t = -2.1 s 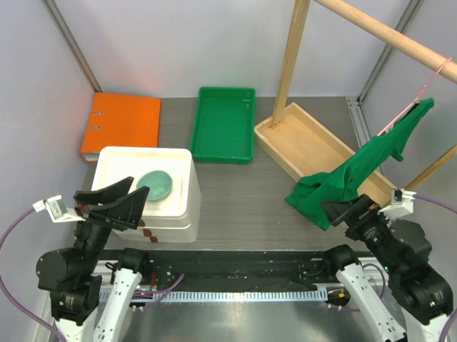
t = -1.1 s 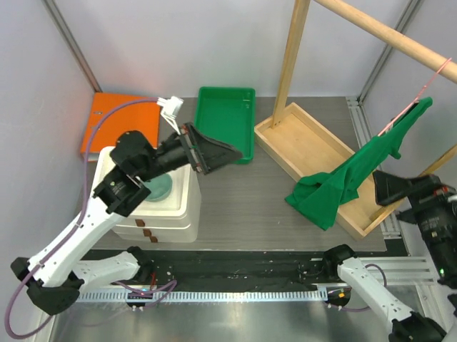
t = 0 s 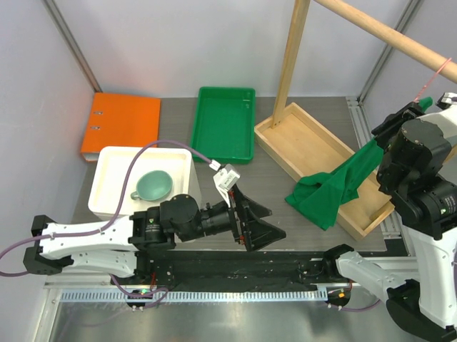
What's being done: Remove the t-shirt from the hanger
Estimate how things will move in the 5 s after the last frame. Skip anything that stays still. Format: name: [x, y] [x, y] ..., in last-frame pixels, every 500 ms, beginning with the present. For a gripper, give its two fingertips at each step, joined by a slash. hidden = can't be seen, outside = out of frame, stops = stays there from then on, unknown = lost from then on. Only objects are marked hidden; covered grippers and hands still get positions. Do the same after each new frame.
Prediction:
green t-shirt: [351, 172] [347, 173] [342, 174] [331, 172] [313, 185] [307, 196] [300, 201] stops
pink wire hanger: [406, 115] [401, 111] [393, 105] [357, 116] [306, 148] [295, 162] [288, 169] [289, 172] [291, 173] [292, 173] [297, 169]
robot's left gripper: [272, 213]/[286, 232] [269, 213]/[283, 233] [261, 210]/[275, 228] [256, 208]/[273, 224] [246, 170]/[271, 181] [260, 148]/[280, 158] [286, 127]/[303, 135] [299, 135]/[299, 135] [305, 138]/[306, 138] [302, 143]/[303, 144] [290, 136]/[310, 151]
robot's right gripper: [390, 115]/[404, 125] [380, 120]/[398, 131] [379, 115]/[380, 116] [357, 109]/[358, 109] [306, 156]/[306, 156] [297, 168]/[298, 168] [292, 174]/[292, 173] [290, 174]/[299, 170] [291, 161]/[299, 158] [290, 168]/[292, 167] [295, 170]/[295, 170]

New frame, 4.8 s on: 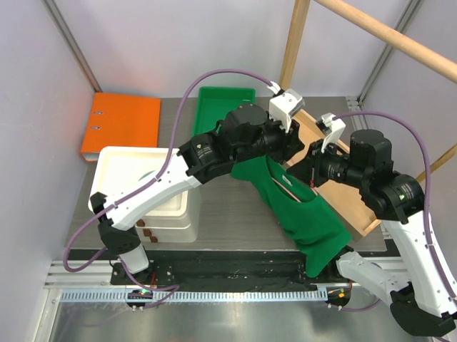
green t-shirt: [298, 207] [303, 198] [300, 194] [302, 192] [301, 190] [297, 187] [296, 187] [298, 190] [281, 191] [279, 188] [281, 196]
pink wire hanger: [291, 172] [307, 163] [305, 152] [305, 147] [306, 151] [308, 155] [309, 156] [314, 147] [290, 110] [304, 73] [322, 100]
robot's left gripper: [299, 142]/[305, 147] [244, 137]/[261, 149] [270, 123]/[289, 131] [274, 120]/[294, 126] [280, 117]/[281, 117] [271, 106]/[272, 106] [272, 103]/[272, 102] [272, 121]/[272, 121] [267, 119]/[267, 119] [265, 117]/[265, 117] [265, 152]/[279, 151]
robot's right gripper: [290, 169]/[290, 169] [306, 158]/[307, 158] [305, 144]/[306, 144] [306, 140]/[306, 140] [308, 148]/[308, 148] [310, 165]/[310, 165] [310, 171]/[310, 171] [317, 159]/[317, 159] [291, 117]/[292, 117] [302, 75]/[303, 75] [324, 106]/[324, 106]

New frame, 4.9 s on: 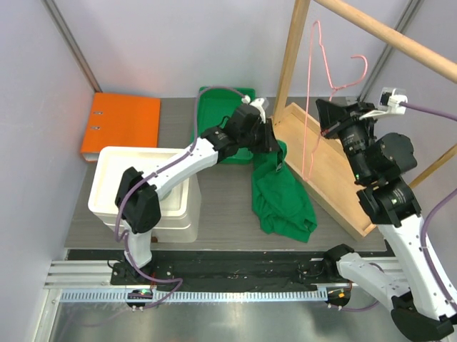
pink wire hanger: [322, 96] [319, 135] [320, 142] [329, 129] [356, 102] [367, 90] [380, 80] [380, 82] [374, 92] [369, 97] [372, 96]
robot's left gripper: [272, 147]/[279, 146] [239, 145]/[261, 145] [241, 155]/[261, 154] [251, 157]/[269, 155] [266, 169]/[283, 169] [271, 176]/[289, 180] [268, 176]/[287, 180] [268, 178]/[287, 183] [270, 180]/[291, 187] [275, 187]/[298, 199] [275, 202]/[280, 204]
robot's right gripper: [321, 100]/[322, 100] [319, 128]/[319, 128] [318, 138]/[319, 139] [330, 119]/[330, 119] [357, 96]/[358, 97] [362, 88]/[363, 88] [373, 75]/[374, 75] [382, 77]/[382, 77] [349, 96]/[377, 112] [354, 124]/[383, 141] [345, 132]/[374, 147]

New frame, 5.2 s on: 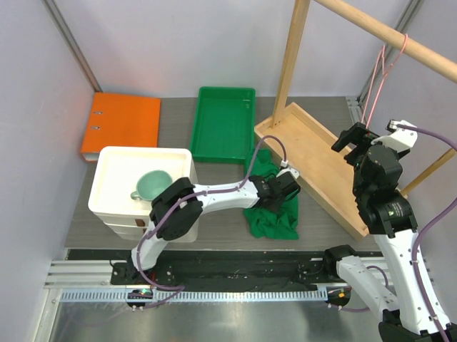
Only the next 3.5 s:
green t-shirt: [271, 199] [264, 142] [243, 108] [234, 126] [234, 136] stops
white drawer unit: [146, 193] [146, 193] [147, 188] [150, 178] stops
teal cup: [154, 185] [154, 184] [156, 180] [158, 175] stops
robot's left gripper: [270, 204]/[272, 205] [257, 126]/[260, 126] [238, 100]/[240, 100] [225, 113]/[244, 111] [212, 90]/[235, 86] [212, 112]/[232, 111] [253, 191]/[263, 204] [256, 245]/[268, 260]
robot's right gripper: [346, 132]/[374, 147] [345, 131]/[373, 146] [335, 133]/[362, 146] [320, 151]/[345, 161] [311, 159]/[336, 168] [291, 174]/[313, 179] [283, 182]/[302, 189] [280, 196]/[297, 206]

